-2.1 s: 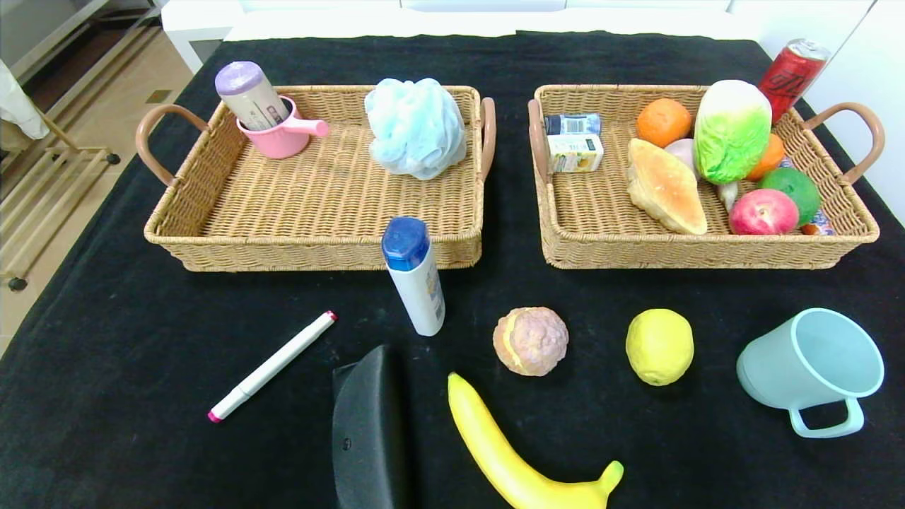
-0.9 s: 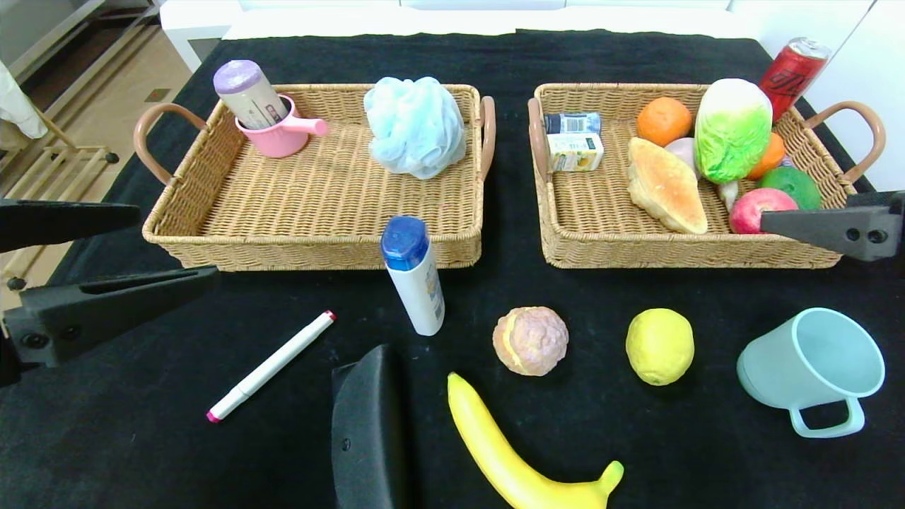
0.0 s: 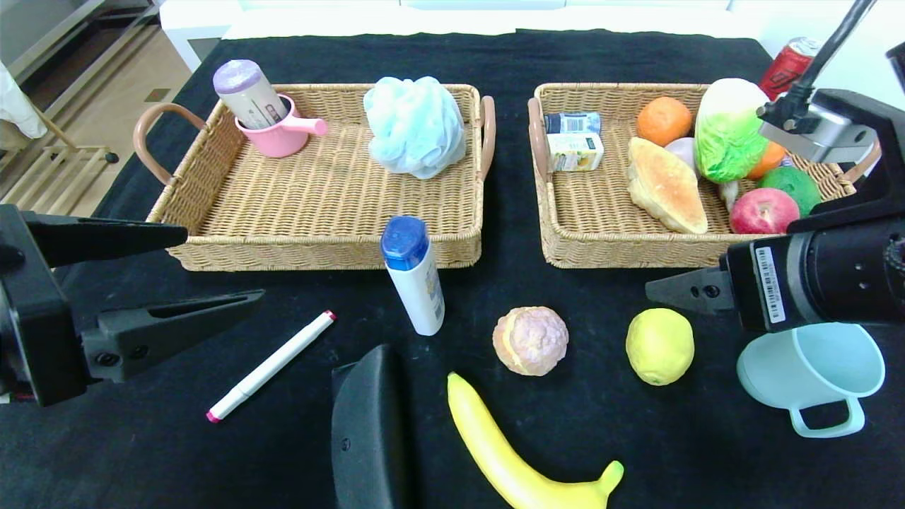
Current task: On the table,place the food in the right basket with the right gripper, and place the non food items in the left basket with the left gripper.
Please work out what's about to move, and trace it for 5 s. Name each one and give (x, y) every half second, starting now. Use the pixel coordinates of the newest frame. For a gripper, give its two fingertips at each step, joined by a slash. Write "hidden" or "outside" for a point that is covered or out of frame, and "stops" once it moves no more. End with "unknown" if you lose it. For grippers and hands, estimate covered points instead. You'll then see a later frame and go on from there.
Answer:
yellow lemon: (659, 346) (659, 346) (659, 346) (659, 346) (659, 346) (659, 346) (656, 349) (657, 347) (661, 343) (682, 301) (704, 232)
right gripper: (646, 290)/(728, 263) (621, 310)/(704, 287) (616, 310)/(702, 293) (612, 313)/(701, 302) (607, 321)/(701, 316) (600, 330)/(699, 330) (614, 335)/(690, 335) (619, 332)/(690, 333) (619, 327)/(695, 329) (631, 282)/(716, 280) (649, 213)/(735, 208)

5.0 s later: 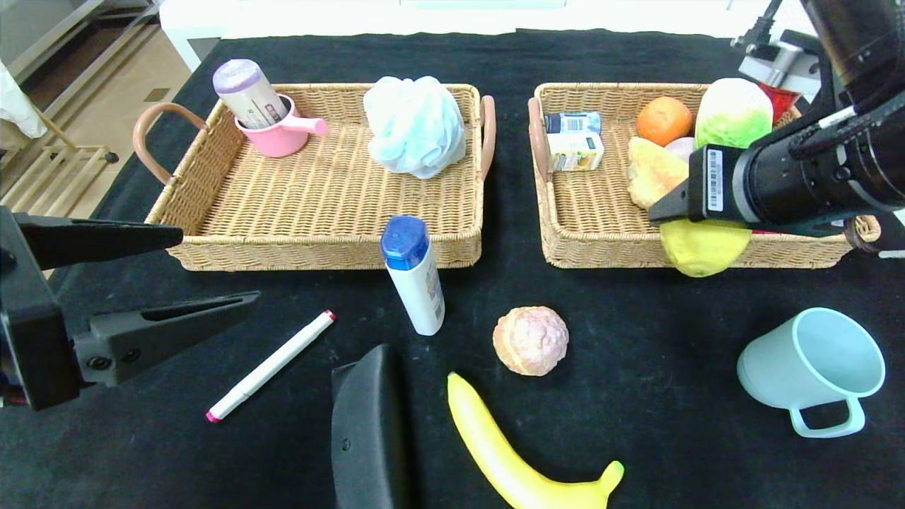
yellow lemon: (704, 232) (694, 168) (657, 129) (634, 129) (633, 131) (595, 156) (594, 170) (602, 170) stops
right gripper: (649, 213)/(735, 208) (643, 149)/(724, 144) (620, 106)/(689, 108) (601, 110)/(664, 115) (601, 112)/(665, 117) (596, 112)/(675, 114) (590, 116)/(673, 113) (596, 129)/(674, 118) (588, 172)/(664, 154) (572, 229)/(645, 204) (555, 286)/(626, 255)

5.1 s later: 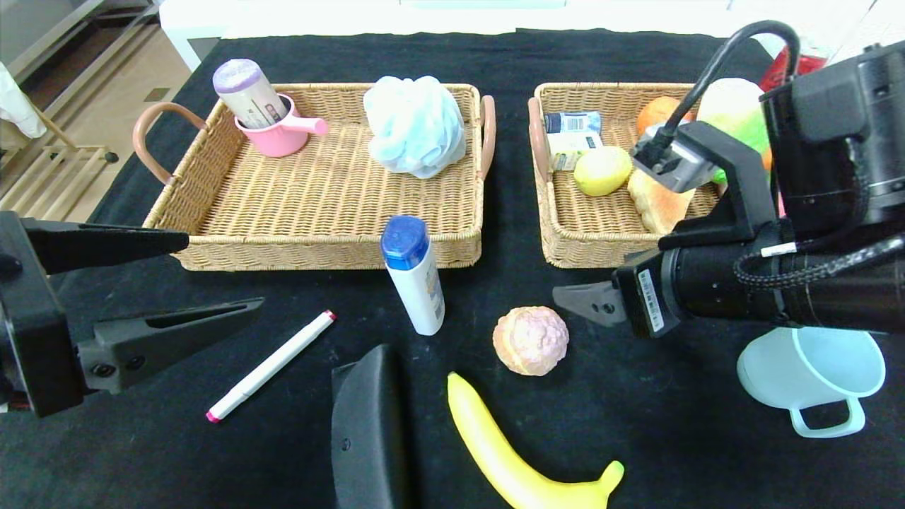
round pinkish puff pastry: (530, 341) (530, 341) (530, 341) (530, 341) (530, 341) (531, 341) (531, 341) (529, 339) (531, 320) (561, 249) (617, 166)
right gripper: (553, 294)/(624, 262) (529, 314)/(600, 278) (505, 334)/(576, 294) (488, 349)/(559, 306) (483, 351)/(558, 309) (490, 350)/(555, 313) (499, 346)/(553, 318) (496, 343)/(552, 316) (497, 322)/(557, 295) (526, 247)/(588, 224) (585, 160)/(641, 143)

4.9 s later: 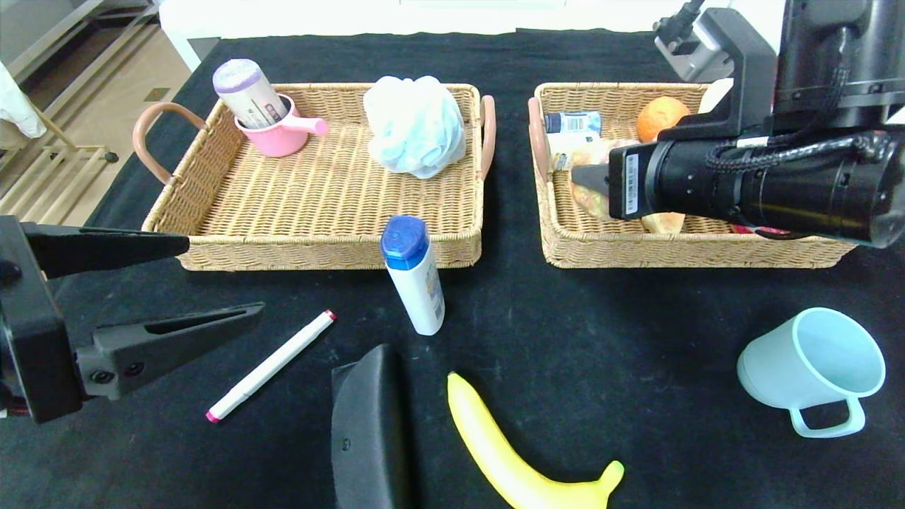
round pinkish puff pastry: (605, 180) (649, 128) (655, 115) (648, 119) (640, 123) (630, 127) stops
right gripper: (571, 174)/(629, 154) (622, 120)/(674, 111) (630, 107)/(681, 103) (623, 111)/(674, 108) (614, 116)/(665, 113) (608, 116)/(670, 111) (611, 119)/(681, 110) (612, 151)/(677, 132) (611, 194)/(673, 169) (589, 265)/(649, 224) (566, 342)/(626, 281)

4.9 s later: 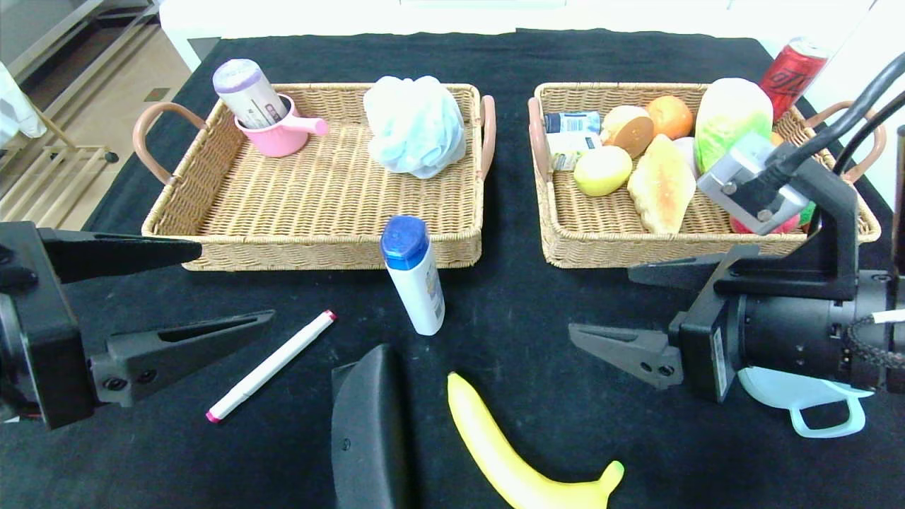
yellow banana: (519, 464) (519, 464) (519, 464) (519, 464) (519, 464) (519, 464) (518, 464) (515, 463) (518, 457) (531, 434) (561, 365)
right gripper: (568, 331)/(629, 273) (550, 411)/(608, 332) (530, 456)/(591, 373) (507, 483)/(576, 404) (488, 503)/(563, 430) (479, 503)/(555, 439) (483, 500)/(547, 445) (498, 489)/(533, 455) (500, 483)/(536, 449) (508, 458)/(548, 424) (523, 377)/(575, 348)

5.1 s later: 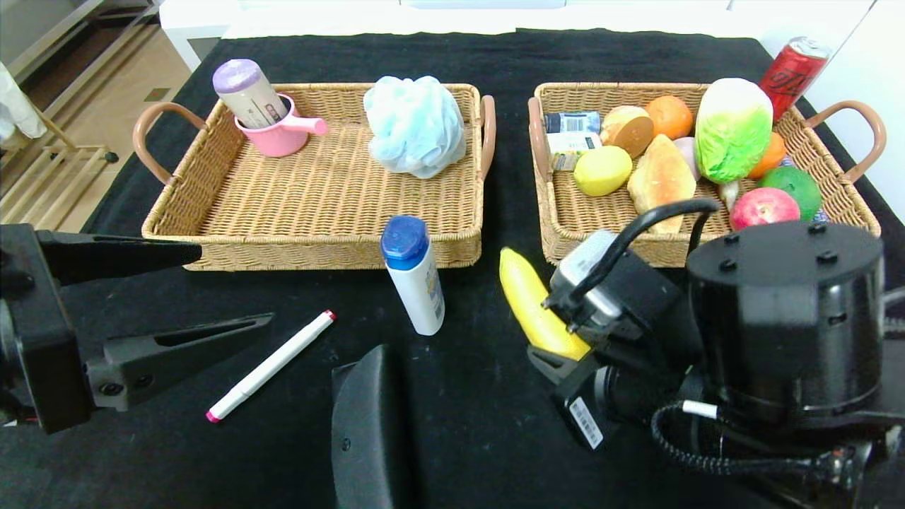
yellow banana: (570, 344) (623, 224) (663, 169) (686, 145) (678, 158) (653, 185) stops
right gripper: (527, 352)/(583, 325) (578, 229)/(630, 206) (618, 168)/(668, 155) (644, 137)/(692, 131) (644, 139)/(697, 131) (637, 144)/(708, 130) (639, 146)/(710, 129) (659, 154)/(730, 133) (718, 179)/(792, 152) (781, 222)/(858, 190) (821, 276)/(890, 236)

